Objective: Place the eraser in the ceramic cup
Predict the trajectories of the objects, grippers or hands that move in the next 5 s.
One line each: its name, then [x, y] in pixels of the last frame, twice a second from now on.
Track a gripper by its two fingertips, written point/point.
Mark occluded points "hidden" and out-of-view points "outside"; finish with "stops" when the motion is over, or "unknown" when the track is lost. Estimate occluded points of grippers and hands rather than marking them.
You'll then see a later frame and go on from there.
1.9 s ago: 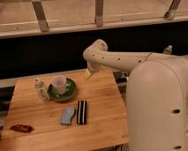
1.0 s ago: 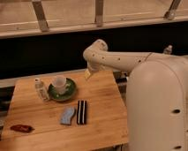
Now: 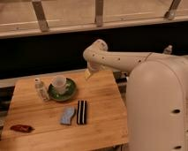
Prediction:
robot's right gripper: [86, 80]/[101, 71] [86, 80]/[101, 71] [88, 88]/[103, 78] [88, 94]/[103, 84] [84, 99]/[99, 89] [79, 104]/[94, 94] [76, 105]/[92, 96] [77, 108]/[92, 99] [80, 109]/[93, 102] [84, 107]/[88, 105] [86, 105]/[87, 105]

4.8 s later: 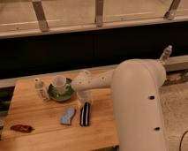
black and white striped eraser: [85, 114] [84, 105] [84, 96] [83, 90] [83, 86] [78, 78] [70, 69] [62, 66] [64, 70] [64, 72] [62, 72]
robot's right gripper: [86, 106]/[87, 106] [85, 100]/[86, 99] [83, 88]/[84, 87] [83, 79]/[84, 79] [83, 79]/[84, 78] [79, 65]/[80, 64] [71, 57]/[72, 57] [62, 54]/[63, 54] [64, 58]/[65, 57] [64, 60]/[65, 59] [61, 59]/[62, 59]

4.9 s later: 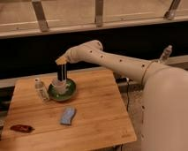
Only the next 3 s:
black and white striped eraser: [62, 71] [62, 73] [61, 75] [60, 75] [60, 75] [61, 77] [59, 84]
robot's right gripper: [62, 59]/[63, 59] [61, 61]/[62, 61] [61, 62]/[61, 62] [59, 63]/[61, 62] [56, 65]/[64, 59] [54, 67]/[67, 57] [54, 67]/[67, 57]

